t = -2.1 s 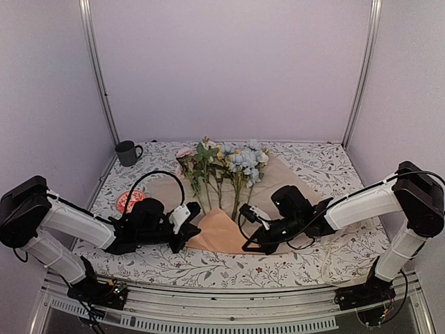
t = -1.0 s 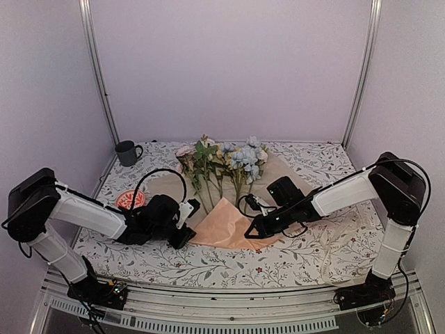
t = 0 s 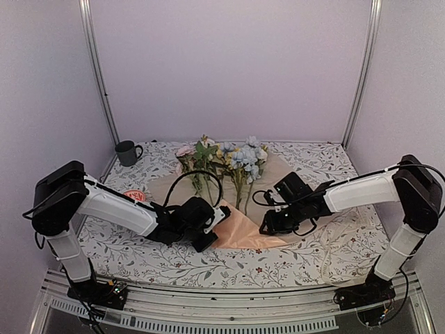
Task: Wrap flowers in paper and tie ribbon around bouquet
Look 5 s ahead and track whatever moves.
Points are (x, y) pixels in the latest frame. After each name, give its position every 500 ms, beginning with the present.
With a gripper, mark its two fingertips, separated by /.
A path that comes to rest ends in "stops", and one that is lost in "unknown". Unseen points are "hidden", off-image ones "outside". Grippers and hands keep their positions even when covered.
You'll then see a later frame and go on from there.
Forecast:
robot's left gripper: (207, 229)/(215, 239) (208, 228)/(217, 238) (208, 229)/(217, 238) (209, 228)/(217, 238) (206, 228)/(215, 237) (199, 226)/(210, 234) (202, 223)/(213, 234) (222, 219)/(231, 229) (223, 224)/(232, 233) stops
robot's right gripper: (261, 231)/(268, 231) (237, 233)/(241, 232) (274, 220)/(282, 220) (248, 221)/(251, 220) (244, 223)/(247, 223) (267, 237)/(270, 238) (274, 240)/(277, 241) (272, 237)/(277, 237) (254, 224)/(266, 222) (255, 239)/(271, 237) (260, 239)/(263, 239)

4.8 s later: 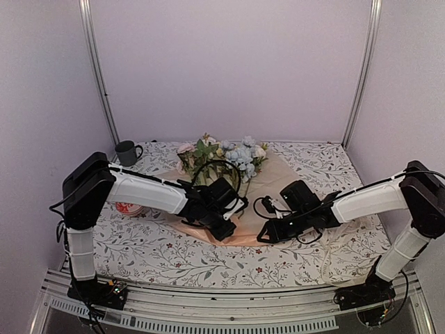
robot's left gripper: (223, 225)/(231, 235) (219, 222)/(229, 235) (198, 228)/(210, 243) (196, 230)/(207, 239) (206, 245)/(206, 245) (206, 251)/(206, 251) (203, 252)/(207, 256) (196, 244)/(203, 249) (188, 238)/(197, 244) (214, 227)/(220, 234) (213, 243)/(218, 248)
robot's right gripper: (258, 239)/(264, 238) (268, 248)/(269, 248) (271, 254)/(273, 254) (273, 256)/(275, 255) (271, 257)/(281, 254) (261, 248)/(268, 245) (266, 250)/(266, 250) (269, 244)/(270, 244) (270, 245)/(270, 245) (270, 245)/(270, 245) (274, 241)/(279, 241)

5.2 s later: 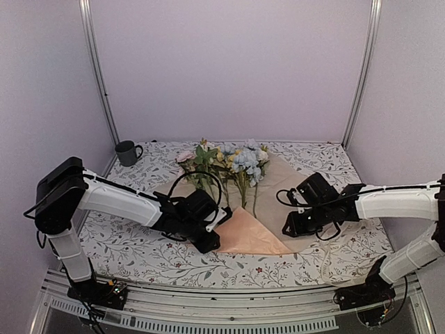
robot's left gripper: (213, 243)/(218, 248) (213, 244)/(219, 249) (230, 228)/(236, 236) (248, 236)/(254, 244) (248, 237)/(253, 244) (248, 237)/(253, 245) (248, 237)/(253, 245) (248, 237)/(253, 245) (260, 234)/(266, 243) (264, 236)/(270, 243) (263, 236)/(269, 240)
robot's right gripper: (282, 232)/(289, 232) (264, 245)/(269, 244) (272, 249)/(277, 248) (289, 248)/(296, 248) (298, 241)/(311, 247) (289, 252)/(301, 264) (289, 250)/(296, 260) (291, 253)/(291, 253) (294, 251)/(294, 251) (290, 238)/(290, 238) (276, 230)/(277, 230)

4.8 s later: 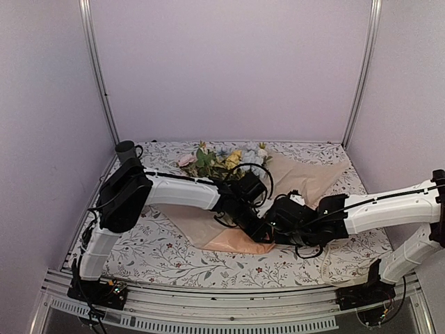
peach wrapping paper: (245, 201) (242, 200) (237, 198) (230, 196) (223, 194) (221, 196) (221, 196) (219, 202) (219, 204) (219, 204) (223, 209)
bunch of artificial flowers: (225, 173) (225, 173) (225, 173) (223, 174) (221, 175) (220, 175) (219, 175) (217, 177) (216, 177) (216, 177) (217, 183)
robot's left gripper: (263, 236)/(270, 241) (256, 228)/(262, 232) (229, 210)/(237, 214) (215, 237)/(223, 240) (213, 235)/(221, 238) (201, 198)/(212, 203) (219, 196)/(219, 197) (205, 218)/(205, 218) (205, 219)/(205, 219) (205, 219)/(205, 219) (209, 224)/(209, 224)
robot's right gripper: (282, 231)/(282, 231) (269, 238)/(269, 238) (267, 237)/(267, 237) (248, 232)/(248, 232) (229, 239)/(229, 239) (228, 243)/(228, 243) (229, 244)/(229, 244) (232, 254)/(239, 243) (242, 241)/(254, 239) (236, 251)/(243, 254) (250, 258)/(250, 259)

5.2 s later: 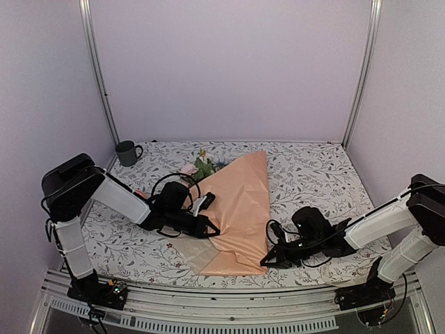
robot's right gripper: (262, 264)/(262, 264) (262, 252)/(272, 251) (236, 269)/(237, 268) (231, 262)/(232, 261) (255, 227)/(256, 227) (273, 207)/(274, 207) (259, 248)/(260, 248) (268, 252)/(269, 252) (255, 267)/(255, 267) (262, 259)/(263, 259) (269, 268)/(269, 268)

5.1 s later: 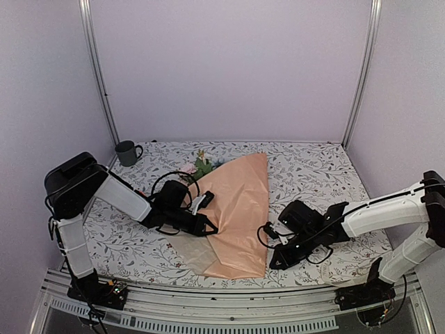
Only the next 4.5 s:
robot's left gripper: (216, 231)/(216, 231) (216, 231)/(216, 231) (216, 231)/(216, 231) (216, 231)/(216, 231) (192, 211)/(209, 212) (161, 249)/(179, 245) (185, 250)/(197, 244) (186, 236)/(194, 232) (186, 231)/(194, 228) (210, 218)/(210, 218)
robot's right gripper: (271, 266)/(272, 265) (260, 235)/(261, 235) (274, 222)/(274, 222) (222, 246)/(222, 246) (224, 253)/(224, 253) (223, 254)/(223, 254) (222, 254)/(223, 254) (221, 254)/(222, 254) stops

